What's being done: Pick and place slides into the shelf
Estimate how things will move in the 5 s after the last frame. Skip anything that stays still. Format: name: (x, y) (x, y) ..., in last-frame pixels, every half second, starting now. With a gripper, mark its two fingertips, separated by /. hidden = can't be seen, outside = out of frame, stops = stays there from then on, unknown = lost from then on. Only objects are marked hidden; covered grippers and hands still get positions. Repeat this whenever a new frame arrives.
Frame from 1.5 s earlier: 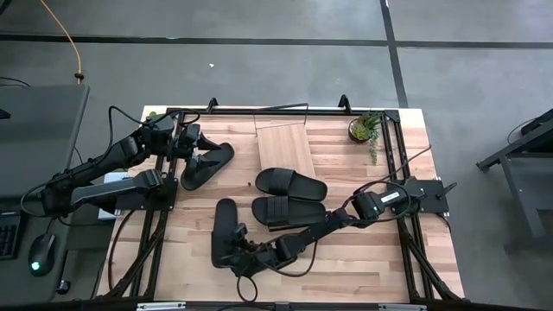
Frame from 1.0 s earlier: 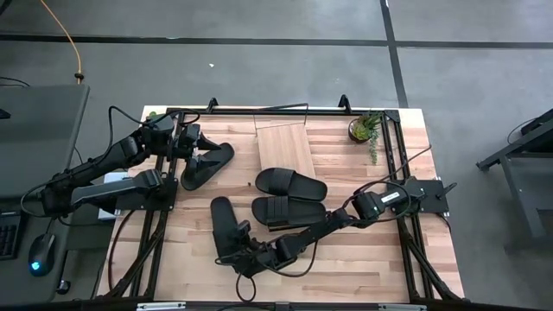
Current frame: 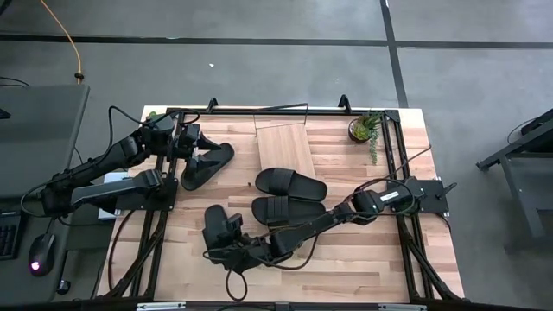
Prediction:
black slide sandal: (220, 236) (222, 236) (225, 237) (229, 234) (235, 229) (238, 225) (237, 224) (236, 225) (236, 225) (235, 222) (235, 214)
robot's left gripper: (221, 148)/(221, 161) (221, 148)/(221, 161) (221, 148)/(221, 161) (221, 147)/(221, 160) (221, 149)/(219, 165) (225, 169)/(220, 188) (229, 191)/(224, 209) (233, 201)/(228, 220) (233, 208)/(231, 214) (233, 210)/(233, 211) (236, 203)/(236, 203)
robot's right gripper: (219, 237)/(219, 237) (218, 231)/(218, 231) (215, 223)/(215, 223) (224, 231)/(224, 231) (237, 228)/(237, 228) (236, 218)/(236, 218) (235, 217)/(235, 217) (234, 218)/(234, 218) (234, 218)/(234, 218) (236, 215)/(236, 215) (239, 205)/(237, 192)

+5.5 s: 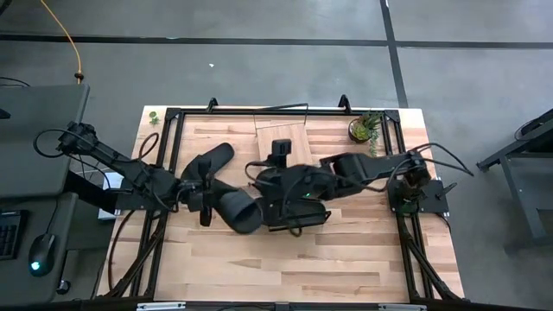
black slide sandal: (235, 206) (237, 189) (246, 168) (261, 158) (275, 143) (280, 146) (284, 151) stops
robot's left gripper: (238, 191)/(238, 191) (237, 175)/(237, 175) (244, 154)/(244, 154) (260, 146)/(260, 146) (264, 128)/(264, 128) (276, 130)/(276, 130) (283, 136)/(283, 136) (283, 136)/(283, 137) (285, 145)/(285, 145) stops
robot's right gripper: (252, 184)/(252, 166) (256, 187)/(257, 169) (262, 187)/(263, 170) (266, 181)/(270, 163) (270, 183)/(270, 164) (272, 192)/(270, 174) (275, 199)/(272, 181) (275, 199)/(271, 181) stops

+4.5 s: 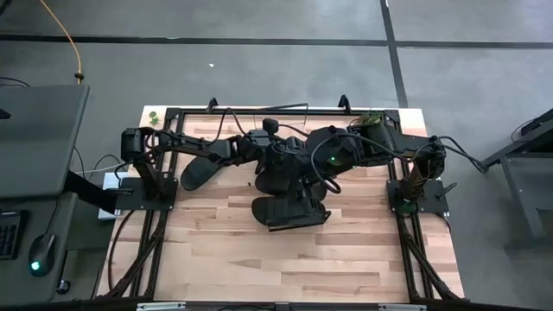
robot's left gripper: (289, 141)/(289, 142) (286, 142)/(286, 142) (286, 144)/(285, 148) (282, 132)/(282, 147) (275, 137)/(274, 151) (277, 132)/(278, 146) (264, 131)/(265, 144) (237, 145)/(237, 157) (217, 157)/(215, 168) (206, 156)/(205, 166) (203, 164)/(202, 173)

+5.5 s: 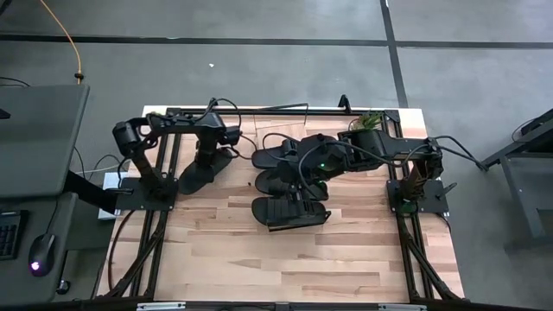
black slide sandal: (205, 171) (204, 171) (204, 170) (211, 148) (224, 128) (234, 116) (247, 117) (250, 118) (251, 111) (246, 104) (243, 102)
robot's left gripper: (199, 173)/(199, 181) (197, 177)/(197, 179) (196, 176)/(196, 177) (203, 164)/(203, 164) (231, 144)/(231, 144) (242, 124)/(242, 124) (252, 127)/(252, 127) (253, 129)/(253, 129) (253, 120)/(253, 120) (250, 114)/(250, 114) (249, 116)/(249, 116)
robot's right gripper: (271, 199)/(268, 181) (271, 199)/(268, 181) (271, 199)/(268, 181) (271, 199)/(268, 181) (271, 199)/(268, 181) (270, 199)/(267, 181) (268, 194)/(266, 176) (253, 181)/(253, 162) (270, 129)/(280, 114) (263, 136)/(273, 121) (266, 133)/(278, 117)

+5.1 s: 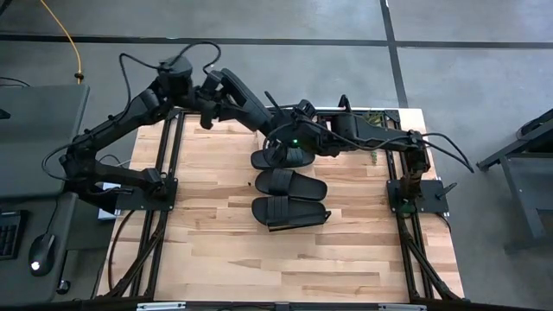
black slide sandal: (243, 102) (236, 90) (230, 84) (230, 82) (240, 81) (263, 81) (280, 81) (272, 92) (289, 115) (279, 124) (279, 128)
robot's left gripper: (248, 114)/(248, 114) (236, 101)/(235, 101) (225, 93)/(225, 93) (225, 92)/(225, 93) (227, 93)/(227, 93) (233, 95)/(229, 105) (233, 102)/(232, 115) (232, 106)/(231, 117) stops
robot's right gripper: (267, 134)/(278, 118) (250, 131)/(259, 116) (242, 125)/(249, 110) (244, 109)/(252, 97) (252, 97)/(253, 96) (275, 95)/(276, 94) (297, 94)/(297, 93) (285, 101)/(285, 101) (304, 128)/(304, 128) (292, 132)/(292, 132) (293, 135)/(293, 135)

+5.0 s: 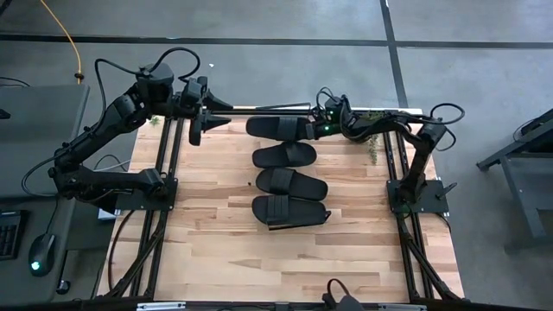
black slide sandal: (279, 128) (281, 129) (287, 129) (291, 129) (293, 131) stops
robot's left gripper: (232, 108)/(231, 119) (232, 109)/(231, 120) (231, 110)/(231, 121) (231, 110)/(231, 121) (231, 110)/(231, 121) (231, 111)/(230, 122) (230, 108)/(230, 119) (227, 115)/(228, 125) (235, 146)/(233, 160) (234, 166)/(233, 178) (210, 172)/(207, 185)
robot's right gripper: (293, 135)/(293, 135) (294, 136)/(294, 136) (302, 135)/(302, 135) (305, 137)/(306, 137) (307, 140)/(311, 139) (311, 137)/(321, 135) (313, 123)/(324, 119) (305, 127)/(314, 122) (285, 150)/(288, 137) (285, 177)/(283, 160) (313, 202)/(306, 181)

